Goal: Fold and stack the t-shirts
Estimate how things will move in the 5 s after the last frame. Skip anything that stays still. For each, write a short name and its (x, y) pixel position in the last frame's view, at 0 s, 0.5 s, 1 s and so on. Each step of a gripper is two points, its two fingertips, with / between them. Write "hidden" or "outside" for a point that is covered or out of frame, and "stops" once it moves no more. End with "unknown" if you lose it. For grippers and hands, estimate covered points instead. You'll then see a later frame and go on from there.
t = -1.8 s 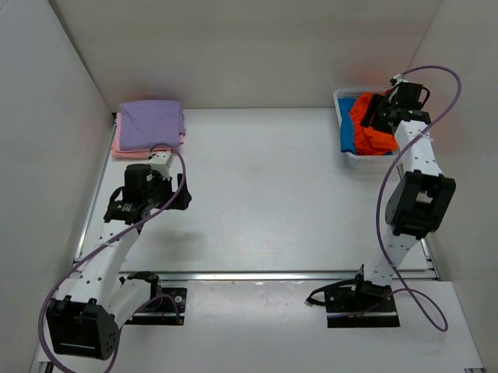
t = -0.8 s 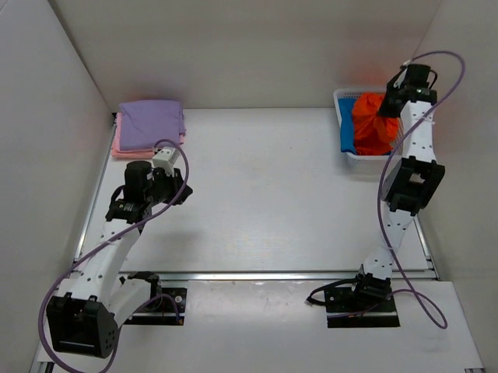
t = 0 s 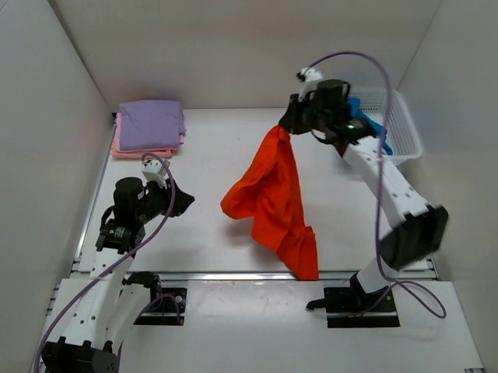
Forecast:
orange t-shirt: (274, 203) (272, 207) (272, 207) (272, 207) (273, 163) (282, 151) (278, 171) (261, 149) (261, 117) (254, 159) (254, 159)
robot's left gripper: (187, 196)/(194, 197) (197, 203)/(209, 203) (215, 180)/(234, 178) (230, 179)/(230, 179) (189, 107)/(189, 107) (167, 130)/(167, 130) (190, 146)/(190, 146) (183, 76)/(183, 76) (161, 112)/(179, 109) (183, 152)/(202, 149) (217, 224)/(237, 222)
robot's right gripper: (281, 122)/(281, 121) (276, 172)/(283, 171) (261, 211)/(272, 210) (268, 210)/(268, 210) (356, 122)/(356, 122) (395, 120)/(395, 120) (372, 95)/(372, 95) (334, 70)/(334, 70) (287, 163)/(287, 163) (263, 205)/(272, 199) (277, 196)/(286, 192)

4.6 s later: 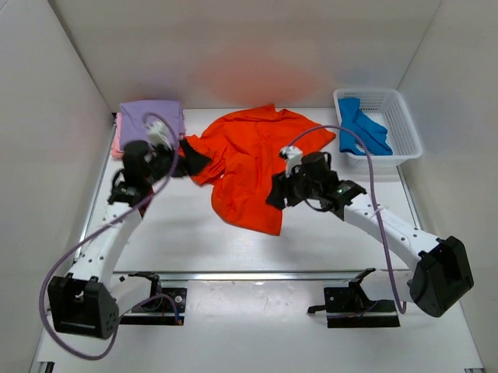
orange t-shirt: (254, 159) (254, 159) (254, 159) (247, 161) (234, 169) (232, 170) (236, 170) (237, 170) (237, 170) (238, 170) (242, 157)
robot's left gripper: (191, 160)/(210, 159) (219, 225)/(238, 222) (242, 219)/(260, 215) (201, 217)/(201, 217) (167, 219)/(168, 219) (161, 217)/(182, 210) (170, 225)/(189, 221) (184, 238)/(201, 236) (188, 245)/(204, 244) (201, 243)/(201, 243) (182, 175)/(182, 175)
robot's right gripper: (267, 201)/(275, 195) (277, 196)/(286, 193) (281, 197)/(289, 195) (289, 190)/(296, 188) (302, 194)/(314, 195) (301, 192)/(313, 196) (316, 183)/(316, 183) (317, 180)/(317, 180) (316, 181)/(316, 181) (315, 180)/(315, 180) (325, 168)/(325, 168)

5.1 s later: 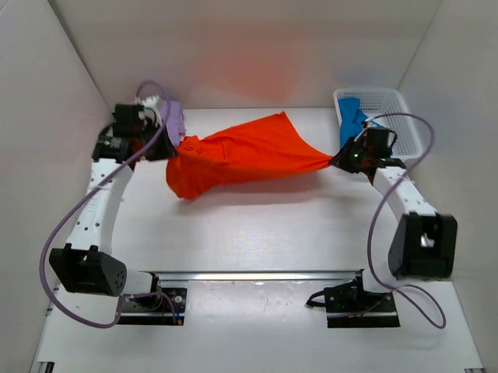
orange t-shirt: (243, 155) (258, 155) (258, 178) (248, 118) (244, 151) (250, 183) (251, 181) (247, 180) (244, 173) (239, 116) (248, 182)
robot's left gripper: (177, 152)/(177, 152) (155, 90)/(155, 90) (181, 109)/(181, 109) (139, 54)/(139, 54) (195, 206)/(195, 206) (192, 235)/(192, 235) (181, 207)/(181, 207) (172, 175)/(172, 175) (175, 120)/(175, 120) (155, 100)/(155, 100) (185, 203)/(185, 203)
robot's right gripper: (331, 161)/(331, 161) (367, 120)/(367, 120) (333, 120)/(333, 120) (356, 65)/(356, 65) (330, 183)/(330, 183) (330, 232)/(330, 232) (334, 221)/(334, 221) (336, 193)/(336, 193) (321, 130)/(321, 130) (350, 104)/(350, 104) (331, 211)/(331, 211)

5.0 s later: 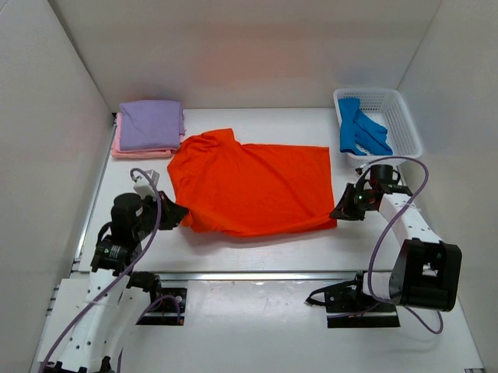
robot's left gripper: (187, 209)/(187, 209) (185, 220)/(185, 220) (178, 187)/(178, 187) (167, 187)/(177, 182) (170, 203)/(183, 198) (169, 220)/(180, 216) (176, 227)/(176, 227) (158, 201)/(158, 201) (147, 201)/(164, 198) (168, 224)/(184, 222) (174, 230)/(187, 227)
robot's right gripper: (331, 215)/(331, 215) (333, 228)/(333, 228) (332, 208)/(332, 208) (333, 187)/(338, 189) (318, 208)/(322, 209) (308, 209)/(312, 210) (306, 214)/(309, 215) (307, 215)/(309, 215) (314, 214)/(316, 215) (328, 212)/(330, 213) (320, 214)/(322, 215)

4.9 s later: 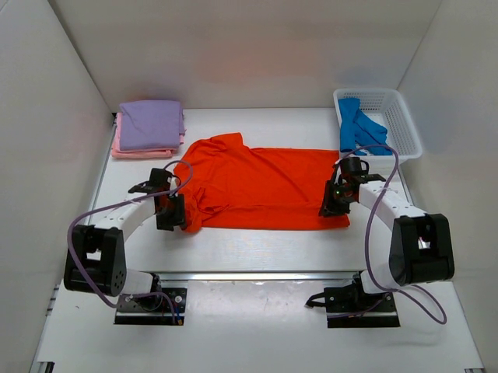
robot's left gripper: (173, 229)/(186, 227) (183, 224)/(183, 224) (163, 223)/(179, 220) (162, 219)/(175, 215) (168, 228)/(178, 225) (163, 225)/(174, 222) (156, 219)/(170, 214) (162, 227)/(173, 222) (170, 224)/(181, 219) (180, 219)/(180, 219) (161, 219)/(161, 219)

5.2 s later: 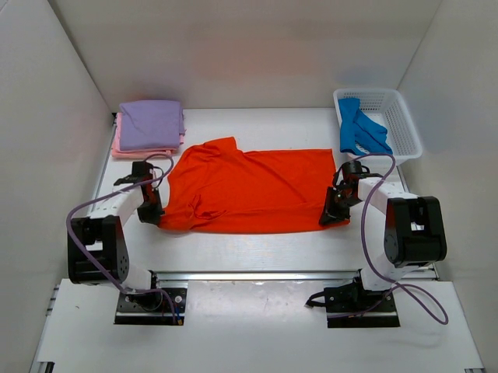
orange t-shirt: (251, 190) (250, 191) (250, 191) (250, 191) (250, 191) (250, 190) (250, 190) (250, 191) (249, 195) (248, 205) (248, 205)
robot's left gripper: (156, 223)/(156, 223) (152, 219)/(166, 215) (169, 225)/(182, 222) (182, 227)/(193, 225) (180, 225)/(180, 225) (173, 212)/(174, 212) (172, 194)/(185, 192) (188, 199)/(200, 197) (189, 224)/(200, 222) (177, 222)/(191, 219) (176, 159)/(188, 155)
robot's right gripper: (322, 222)/(323, 222) (322, 222)/(323, 222) (322, 222)/(323, 222) (322, 222)/(323, 222) (322, 222)/(323, 222) (322, 222)/(323, 222) (321, 222)/(323, 222) (319, 203)/(321, 203) (312, 223)/(315, 223) (310, 244)/(313, 244) (308, 205)/(311, 205)

